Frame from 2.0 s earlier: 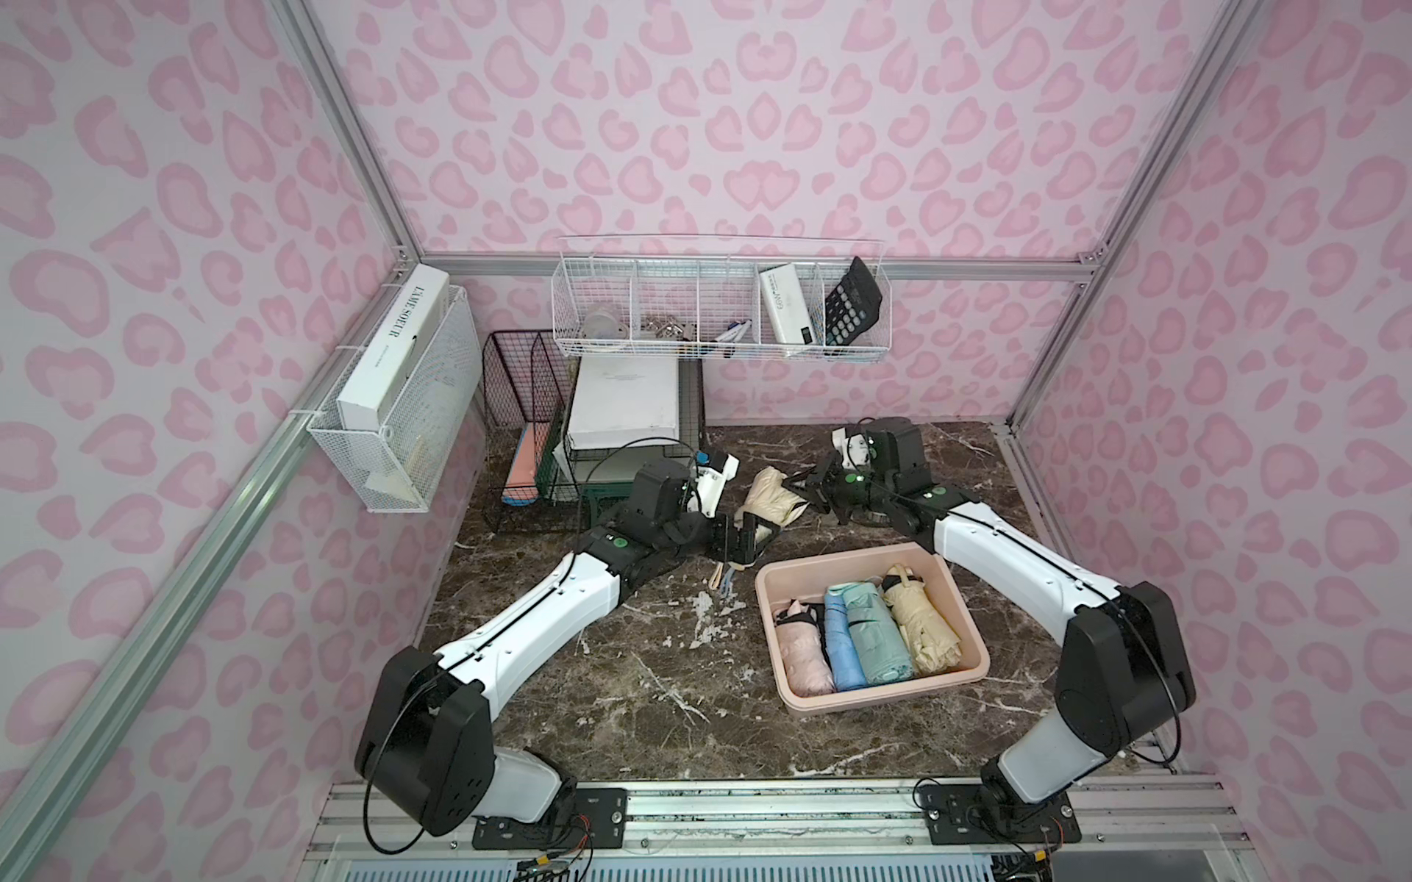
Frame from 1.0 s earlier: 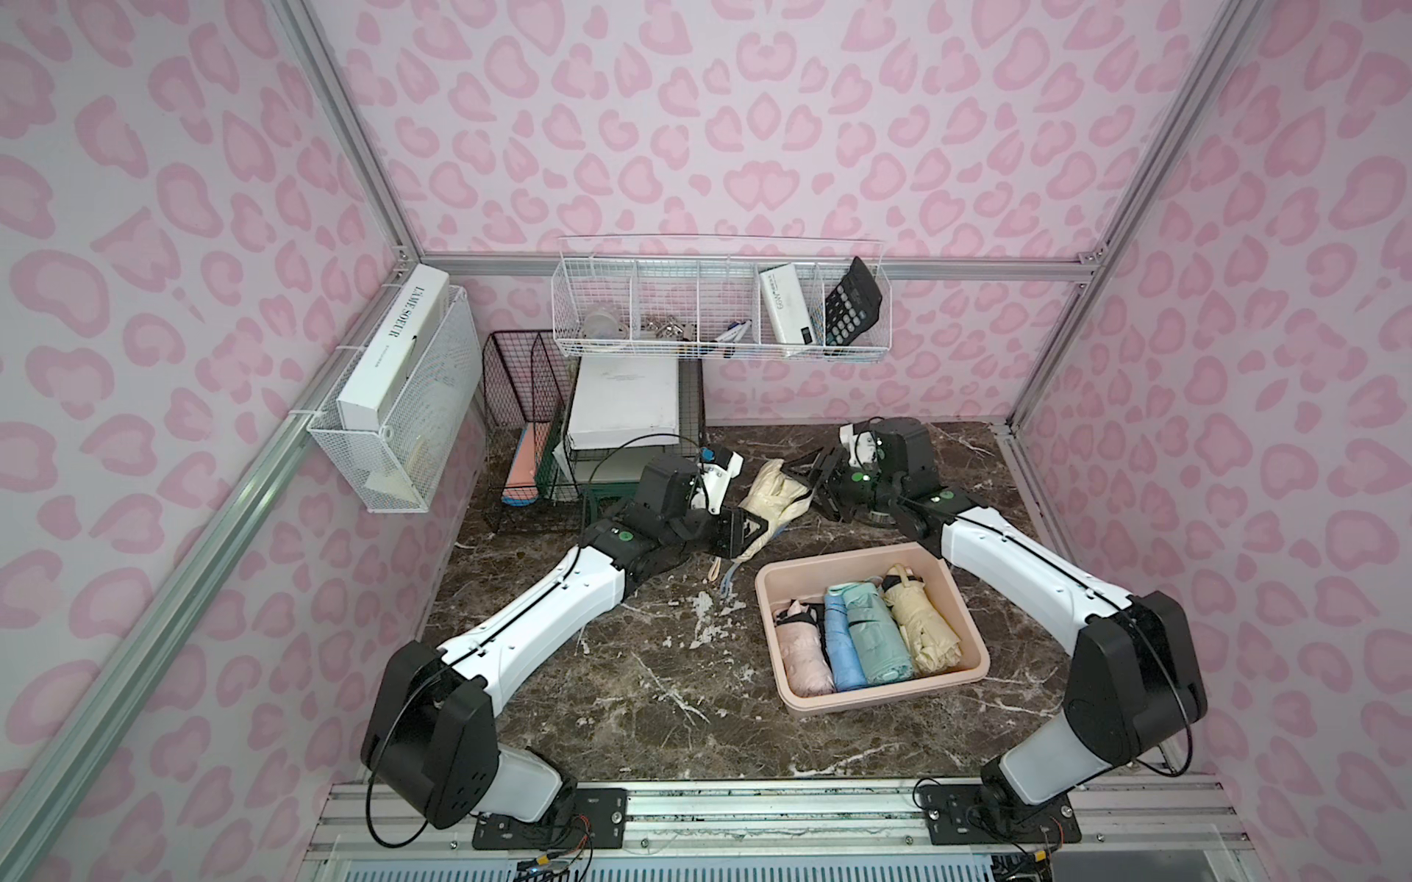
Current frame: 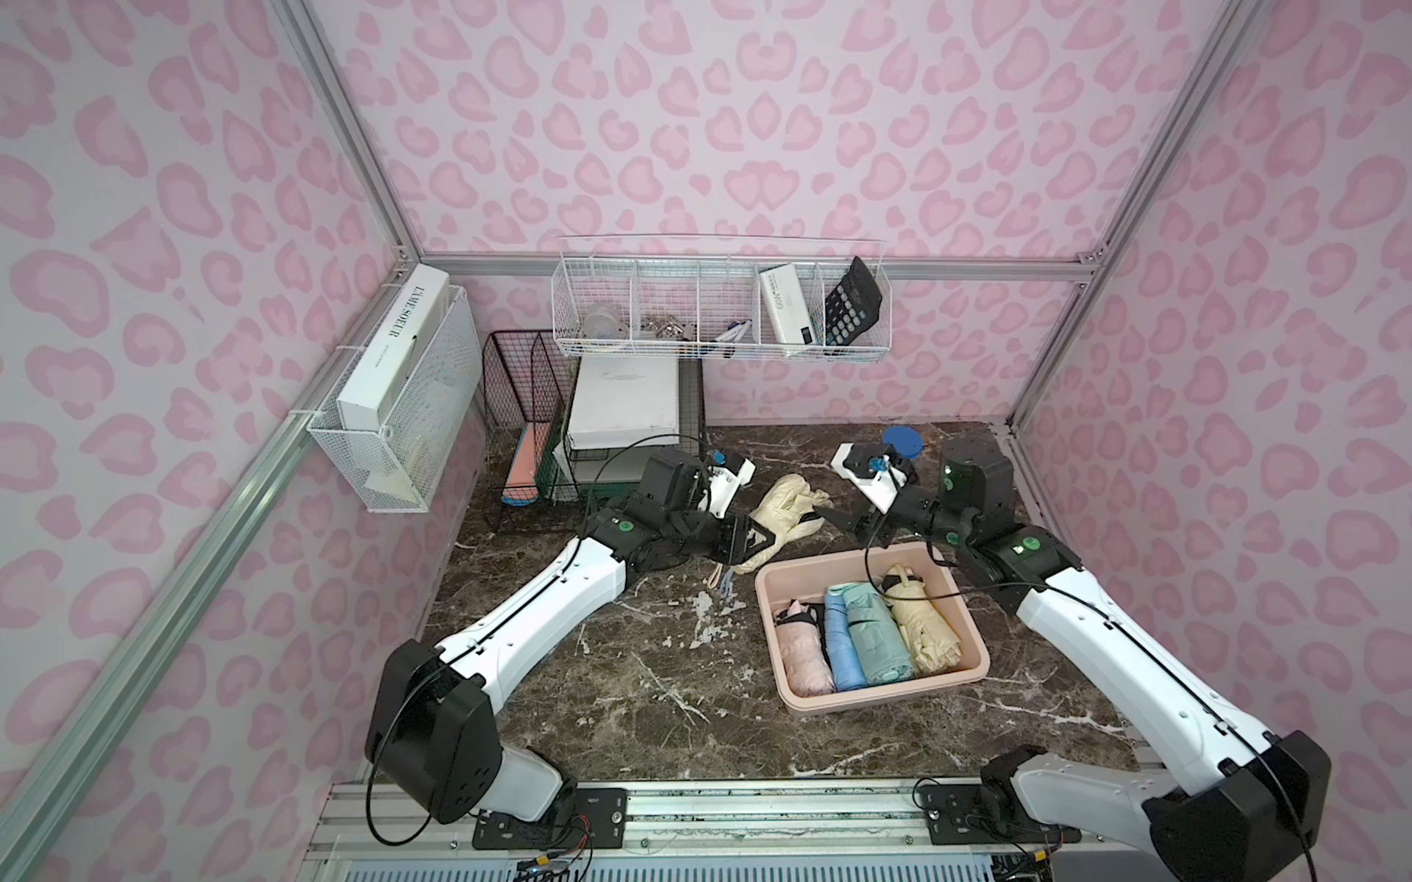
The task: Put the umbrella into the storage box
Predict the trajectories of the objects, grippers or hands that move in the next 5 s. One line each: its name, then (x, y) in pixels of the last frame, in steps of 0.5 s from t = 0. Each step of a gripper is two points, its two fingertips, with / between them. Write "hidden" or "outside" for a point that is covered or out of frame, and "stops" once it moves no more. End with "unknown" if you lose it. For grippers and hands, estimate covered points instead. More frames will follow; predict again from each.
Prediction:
beige folded umbrella: (785, 514) (795, 527) (799, 541) (803, 545) (806, 551) (809, 564) (808, 581) (809, 598) (820, 613) (825, 625) (825, 634)
robot's left gripper: (761, 536)/(774, 540) (772, 547)/(785, 552) (776, 559)/(788, 565) (774, 560)/(786, 566) (770, 555)/(791, 568) (752, 537)/(785, 561) (708, 514)/(750, 528) (675, 514)/(721, 516) (655, 528)/(702, 521) (648, 536)/(694, 527) (644, 539)/(690, 529)
robot's right gripper: (814, 508)/(841, 459) (804, 559)/(803, 502) (797, 566)/(787, 519) (795, 560)/(787, 531) (795, 561)/(790, 538) (809, 579)/(805, 558) (805, 613)/(808, 592) (803, 618)/(818, 605) (812, 633)/(828, 625) (816, 636)/(834, 631) (812, 644)/(829, 641)

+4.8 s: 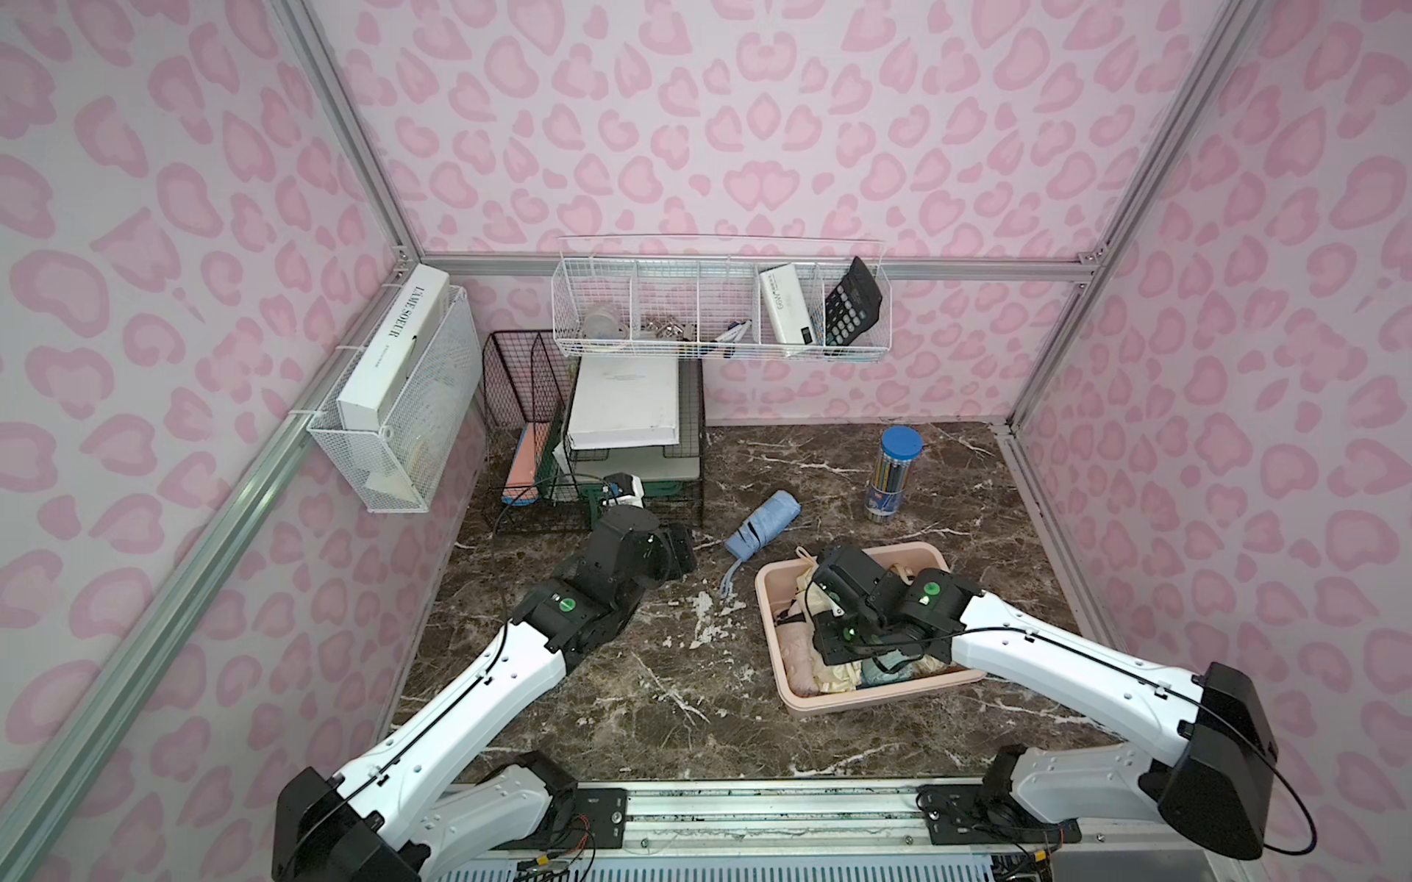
robot's left gripper: (644, 538)/(690, 528) (646, 537)/(692, 528) (666, 531)/(713, 528) (732, 515)/(774, 530) (751, 514)/(787, 536) (753, 512)/(788, 538) (751, 511)/(786, 537) (760, 514)/(785, 530) (759, 519)/(772, 525) (751, 507)/(766, 514) (751, 481)/(767, 491)
robot's right gripper: (815, 643)/(832, 639) (806, 650)/(823, 646) (795, 623)/(836, 616) (835, 536)/(875, 537) (837, 530)/(876, 529) (842, 520)/(883, 518) (839, 514)/(879, 511) (837, 514)/(878, 511) (836, 511)/(876, 506) (842, 511)/(880, 510) (852, 488)/(888, 494)

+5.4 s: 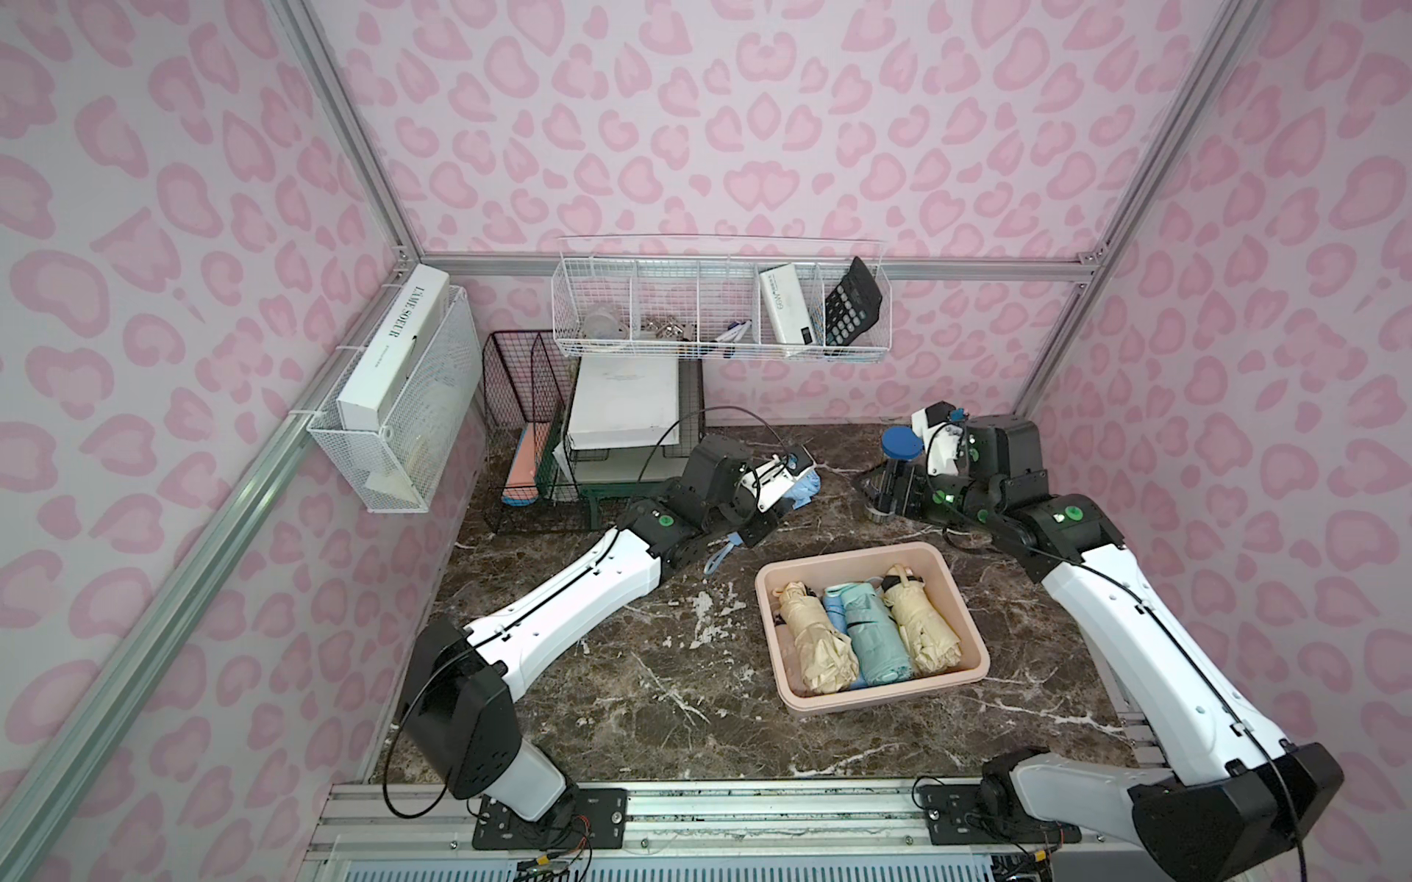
light blue folded umbrella: (777, 503) (823, 538) (840, 551) (835, 540) (838, 549) (840, 550) (845, 553) (860, 568) (863, 604) (856, 622) (847, 629)
robot's left gripper: (781, 485)/(793, 503) (831, 524)/(833, 548) (843, 535)/(840, 556) (857, 540)/(850, 559) (860, 558)/(851, 576) (860, 558)/(849, 575) (859, 543)/(843, 576) (832, 521)/(826, 580) (769, 490)/(799, 551) (726, 484)/(777, 531) (695, 488)/(754, 520)
robot's right gripper: (855, 480)/(889, 489) (875, 475)/(910, 478) (863, 521)/(893, 514) (849, 567)/(875, 550) (841, 589)/(861, 569) (843, 587)/(850, 579) (846, 583)/(853, 577) (862, 596)/(871, 593) (865, 625)/(876, 624) (849, 640)/(861, 639) (829, 646)/(858, 643)

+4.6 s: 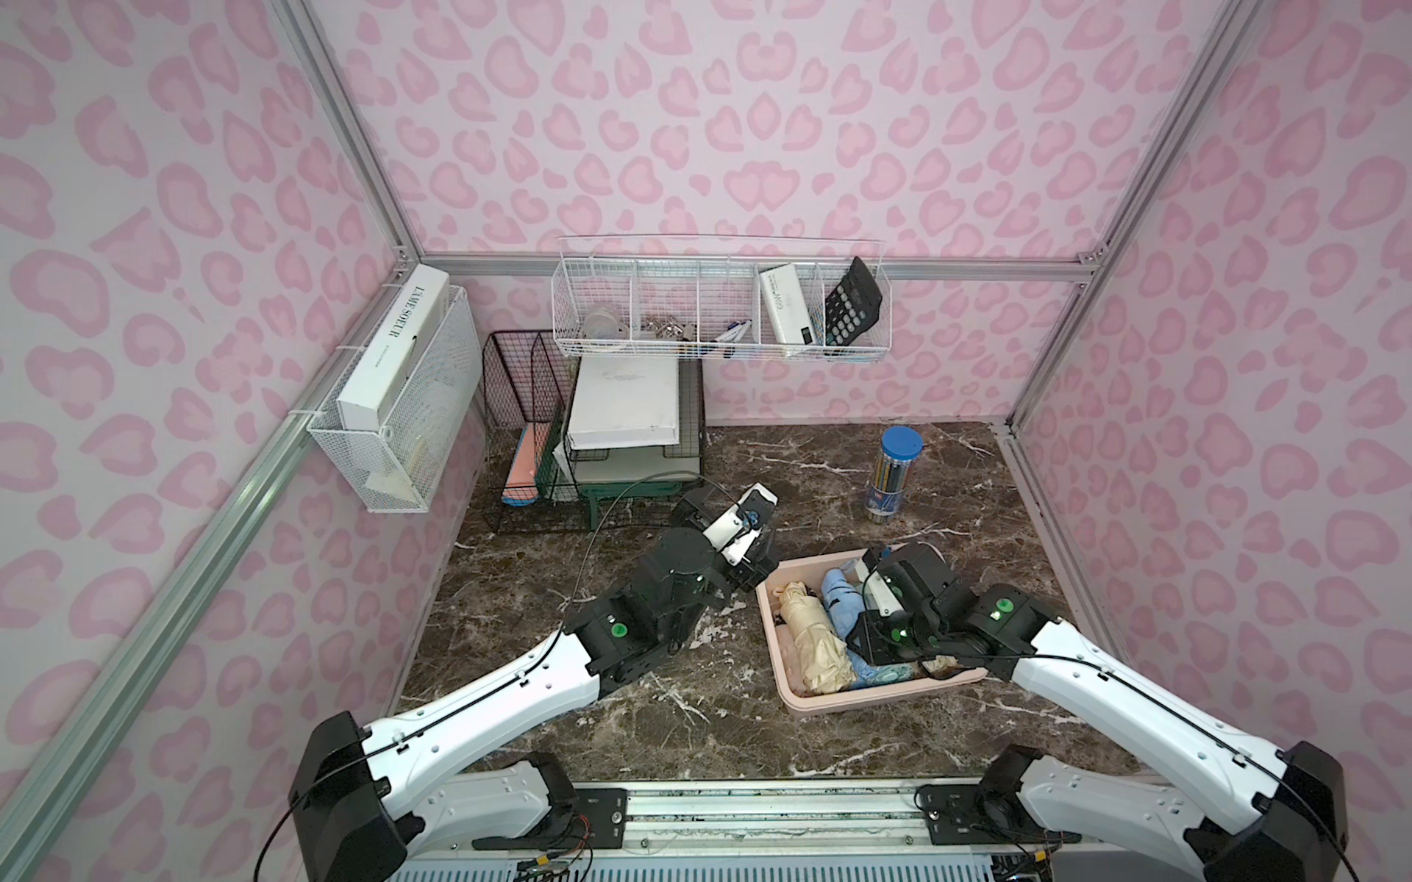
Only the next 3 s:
robot's left gripper: (718, 485)/(772, 528) (689, 490)/(750, 519) (648, 498)/(711, 510) (553, 551)/(615, 534) (512, 586)/(571, 565) (536, 564)/(593, 554) (563, 554)/(616, 556)
robot's right gripper: (847, 642)/(859, 641) (826, 637)/(862, 634) (868, 557)/(911, 555) (973, 526)/(1020, 537) (960, 551)/(1002, 560) (954, 518)/(1000, 519) (948, 513)/(1008, 514)

